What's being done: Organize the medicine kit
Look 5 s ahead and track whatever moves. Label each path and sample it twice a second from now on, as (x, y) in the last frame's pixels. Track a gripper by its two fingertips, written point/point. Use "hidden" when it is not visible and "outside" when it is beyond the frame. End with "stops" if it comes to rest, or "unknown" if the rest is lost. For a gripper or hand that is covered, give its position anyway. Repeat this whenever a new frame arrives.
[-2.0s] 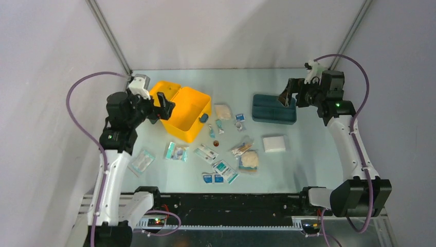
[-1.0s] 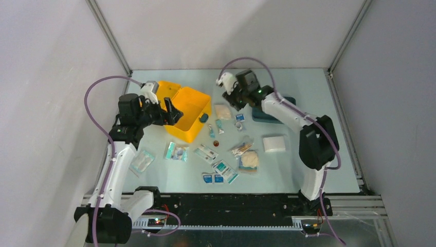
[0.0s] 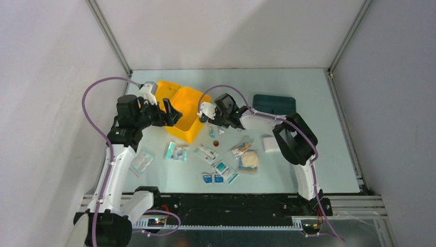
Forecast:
small beige pouch: hidden (225, 108) (235, 93) (226, 110) (227, 112) (220, 113) (205, 133) (201, 140) (203, 139) hidden hidden
robot's left gripper: (165, 112)/(181, 113) (166, 108)/(181, 111) (192, 92)/(201, 109) (218, 100)/(222, 119) (224, 111)/(226, 118) (223, 113)/(224, 115) (190, 96)/(192, 98) (198, 122)/(205, 131) (179, 116)/(192, 122) (174, 116)/(187, 119) (169, 113)/(183, 116)
robot's right gripper: (221, 122)/(222, 116) (229, 117)/(229, 117) (242, 96)/(242, 96) (233, 111)/(233, 111) (232, 108)/(232, 108) (234, 111)/(237, 100) (253, 110)/(260, 98) (236, 127)/(240, 115) (215, 143)/(218, 132) (209, 150)/(211, 142) (202, 155)/(201, 148)

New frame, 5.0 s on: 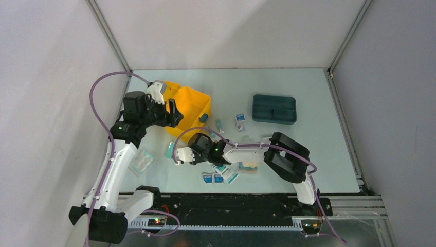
small beige pouch: hidden hidden (221, 123) (224, 117) (224, 118) (211, 103) hidden hidden hidden (193, 111) (193, 111)
robot's left gripper: (169, 113)/(182, 115) (166, 109)/(181, 112) (187, 104)/(197, 118) (216, 111)/(218, 126) (223, 118)/(223, 120) (204, 102)/(205, 104) (184, 100)/(185, 102) (188, 105)/(188, 107) (192, 93)/(193, 99) (186, 90)/(189, 101) (168, 87)/(183, 98)
robot's right gripper: (202, 153)/(201, 147) (203, 141)/(203, 141) (222, 118)/(222, 118) (230, 112)/(230, 112) (229, 111)/(229, 111) (253, 103)/(257, 97) (261, 103)/(266, 97) (262, 103)/(267, 97) (261, 103)/(267, 97) (260, 107)/(266, 100) (249, 166)/(249, 156)

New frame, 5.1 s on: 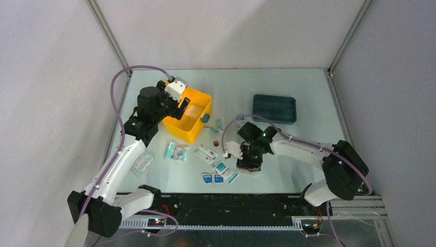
bag of beige gloves with teal label: (249, 162) hidden hidden hidden hidden (247, 124) (244, 121) (238, 118) hidden hidden hidden
robot's left gripper: (169, 94)/(185, 103) (168, 101)/(183, 109) (167, 101)/(183, 109) (174, 100)/(188, 109) (205, 97)/(212, 111) (233, 112)/(234, 126) (240, 120)/(240, 124) (231, 113)/(231, 113) (189, 95)/(189, 95) (189, 102)/(189, 102) (191, 99)/(191, 99)
robot's right gripper: (250, 171)/(249, 161) (243, 175)/(242, 164) (241, 178)/(241, 168) (245, 165)/(245, 165) (251, 139)/(251, 139) (248, 113)/(248, 113) (245, 112)/(245, 112) (251, 113)/(255, 103) (259, 115)/(265, 105) stops

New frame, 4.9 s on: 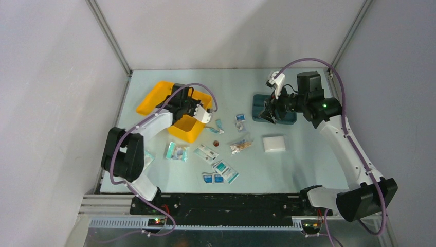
clear bag of cotton swabs: (240, 145) (240, 145) (240, 145) (240, 145) (240, 145) (240, 145) (240, 145) (239, 136) (236, 122) (235, 118) (236, 117)
robot's left gripper: (191, 99)/(191, 99) (193, 100)/(193, 100) (192, 100)/(191, 103) (179, 89)/(178, 98) (168, 92)/(180, 101) (177, 110)/(189, 112) (176, 110)/(188, 113) (177, 111)/(189, 114) (206, 115)/(215, 122) (220, 113)/(227, 118) (217, 110)/(226, 114)
robot's right gripper: (258, 115)/(264, 105) (258, 115)/(264, 105) (258, 115)/(264, 105) (257, 116)/(264, 105) (240, 133)/(244, 121) (244, 149)/(243, 140) (243, 146)/(242, 138) (245, 145)/(245, 144) (238, 122)/(239, 121) stops

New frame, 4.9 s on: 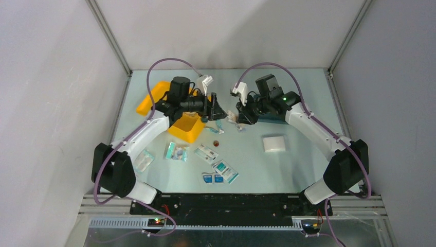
clear bag of cotton swabs: (236, 117) (235, 117) (227, 115) (195, 110) (184, 118) (184, 123) stops
robot's left gripper: (219, 111)/(227, 115) (225, 118)/(232, 122) (222, 115)/(222, 115) (182, 106)/(182, 106) (185, 123)/(185, 123) (179, 120)/(185, 122) (166, 100)/(178, 105) (180, 102)/(190, 109) (185, 109)/(196, 115) (215, 121)/(224, 119) (224, 120)/(233, 116)
robot's right gripper: (237, 121)/(237, 120) (236, 122)/(237, 121) (238, 127)/(241, 120) (251, 124)/(255, 116) (251, 125)/(255, 118) (251, 126)/(255, 119) (268, 150)/(272, 141) (277, 154)/(278, 146) (277, 142)/(277, 142) (253, 123)/(253, 123) (244, 120)/(244, 120)

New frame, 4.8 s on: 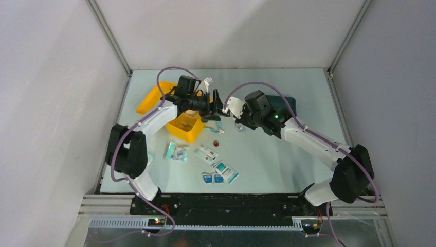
white gauze pack: hidden (240, 125) (235, 124) (226, 120) (198, 102) (188, 98) (190, 104) (192, 110) stops
robot's left gripper: (221, 119)/(230, 115) (226, 121)/(234, 116) (226, 121)/(234, 115) (231, 119)/(232, 119) (195, 92)/(196, 93) (183, 109)/(185, 109) (193, 103)/(195, 104) (188, 101)/(194, 104) (177, 90)/(185, 94) (139, 110)/(156, 107) (153, 148)/(161, 141)
robot's right gripper: (244, 119)/(244, 119) (242, 124)/(242, 124) (238, 126)/(238, 126) (237, 127)/(238, 125) (255, 124)/(259, 117) (255, 127)/(259, 120) (254, 129)/(258, 123) (252, 132)/(256, 125) (251, 132)/(255, 125) (236, 142)/(240, 135) (229, 151)/(232, 143)

